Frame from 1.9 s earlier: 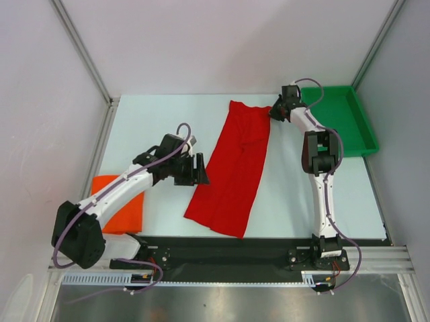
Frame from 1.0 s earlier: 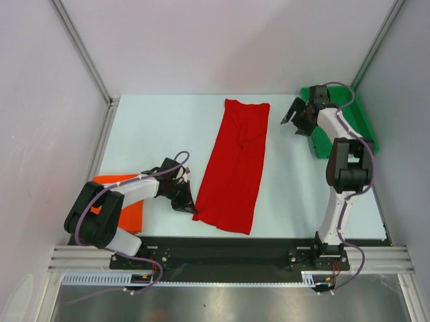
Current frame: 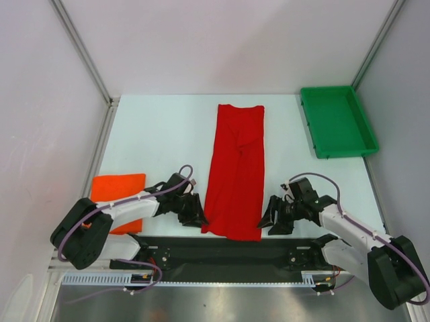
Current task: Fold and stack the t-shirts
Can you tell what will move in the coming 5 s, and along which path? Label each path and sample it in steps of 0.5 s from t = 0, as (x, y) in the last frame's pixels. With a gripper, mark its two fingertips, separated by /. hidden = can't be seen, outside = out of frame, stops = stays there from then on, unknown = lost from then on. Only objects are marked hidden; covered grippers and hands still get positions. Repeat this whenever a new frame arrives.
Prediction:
red t-shirt: (236, 174) (236, 174) (236, 174) (237, 175) (239, 176) (241, 176) (242, 164) (242, 151) (241, 147) stops
robot's left gripper: (202, 225)/(207, 223) (201, 225)/(208, 223) (203, 225)/(209, 223) (200, 226)/(210, 223) (203, 230)/(212, 228) (213, 237)/(213, 237) (221, 207)/(221, 207) (221, 163)/(221, 163) (218, 154)/(218, 154) (219, 149)/(219, 149) (207, 141)/(212, 138)
robot's right gripper: (258, 227)/(268, 232) (256, 235)/(264, 241) (252, 236)/(257, 240) (261, 234)/(261, 234) (268, 238)/(268, 238) (270, 238)/(270, 238) (271, 210)/(271, 210) (269, 154)/(269, 154) (266, 147)/(266, 147) (265, 145)/(265, 145) (271, 134)/(279, 139)

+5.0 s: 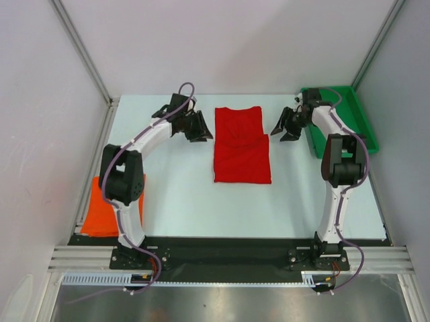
red t-shirt: (241, 146) (241, 146) (241, 146) (241, 146) (241, 146) (241, 148) (240, 155) (239, 161) stops
robot's left gripper: (208, 140)/(213, 138) (232, 162)/(235, 161) (218, 128)/(221, 126) (213, 156)/(220, 153) (211, 176)/(217, 174) (213, 179)/(218, 176) (216, 181)/(216, 181) (215, 198)/(215, 198) (203, 205)/(211, 201) (206, 210)/(212, 200) (212, 209)/(215, 201)
robot's right gripper: (271, 135)/(280, 140) (253, 152)/(253, 152) (253, 122)/(253, 122) (264, 151)/(276, 157) (267, 174)/(274, 178) (266, 176)/(270, 179) (269, 181)/(269, 181) (275, 195)/(275, 195) (275, 190)/(285, 196) (268, 197)/(277, 209) (269, 200)/(273, 208)

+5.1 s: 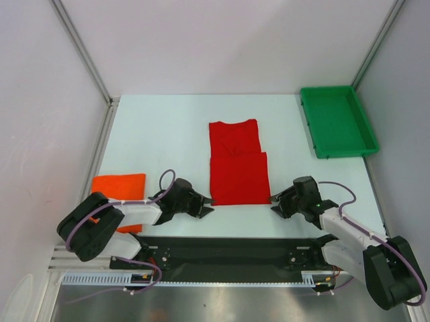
red t-shirt: (238, 164) (238, 164) (237, 169) (236, 163) (235, 151) (232, 146) stops
robot's left gripper: (213, 208)/(215, 201) (214, 205)/(214, 203) (213, 216)/(213, 216) (213, 177)/(213, 177) (208, 135)/(208, 135) (205, 131)/(205, 131) (206, 129)/(206, 129) (204, 127)/(204, 127) (199, 117)/(202, 114) (232, 153)/(234, 151) (221, 156)/(223, 155)
robot's right gripper: (269, 199)/(272, 207) (269, 200)/(270, 202) (273, 212)/(273, 212) (267, 163)/(267, 163) (259, 130)/(259, 130) (255, 123)/(255, 123) (255, 125)/(255, 125) (253, 121)/(253, 122) (264, 117)/(271, 124) (247, 141)/(249, 143) (256, 144)/(258, 146)

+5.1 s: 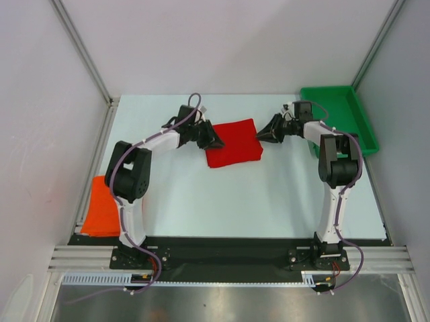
robot's left gripper: (223, 147)/(225, 145) (238, 155)/(239, 154) (227, 140)/(229, 139) (216, 157)/(217, 156) (209, 141)/(210, 140) (214, 131)/(215, 130) (185, 117)/(189, 113) (177, 155)/(181, 150) (168, 162)/(174, 154) (169, 165)/(176, 152) (183, 165)/(189, 149)
robot's right gripper: (256, 137)/(257, 139) (251, 151)/(253, 154) (255, 144)/(257, 146) (258, 150)/(259, 152) (256, 123)/(257, 125) (244, 120)/(245, 123) (265, 109)/(272, 116) (221, 171)/(232, 152) (224, 179)/(222, 163) (219, 165)/(219, 161) (221, 161)/(221, 161)

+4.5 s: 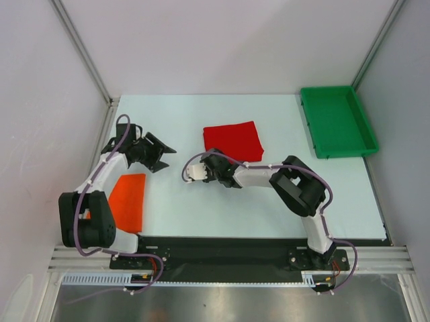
red t-shirt: (232, 144) (232, 144) (232, 144) (230, 144) (204, 145) (170, 156) (141, 162) (127, 154) (126, 150) (127, 160) (125, 170)
robot's left gripper: (168, 164)/(174, 152) (179, 166)/(185, 150) (202, 154)/(208, 137) (214, 144)/(214, 143) (194, 132)/(194, 132) (148, 139)/(148, 139) (120, 142)/(120, 142) (109, 129)/(109, 129) (111, 129)/(111, 129) (111, 139)/(111, 139) (103, 156)/(103, 156)
robot's right gripper: (219, 167)/(218, 161) (221, 162)/(221, 162) (222, 156)/(222, 156) (225, 154)/(225, 154) (239, 171)/(245, 158) (244, 174)/(251, 161) (241, 177)/(248, 163) (239, 180)/(245, 166) (238, 180)/(244, 167) (239, 183)/(245, 170) (239, 184)/(245, 171)

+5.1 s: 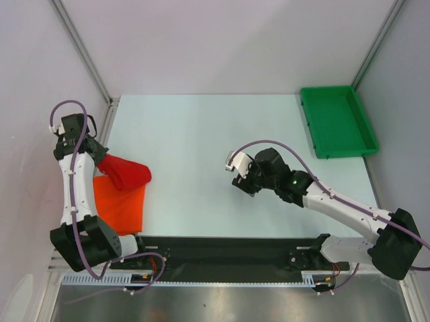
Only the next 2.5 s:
red t-shirt: (124, 172) (123, 180) (122, 193) (118, 199) stops
robot's left gripper: (100, 159)/(100, 159) (96, 177)/(96, 177) (97, 205)/(97, 205) (87, 221)/(94, 203) (154, 185)/(170, 170) (197, 193)/(200, 186)
robot's right gripper: (238, 185)/(244, 172) (237, 187)/(242, 174) (235, 191)/(240, 177) (235, 191)/(240, 178) (239, 204)/(252, 193) (256, 195)/(264, 200)

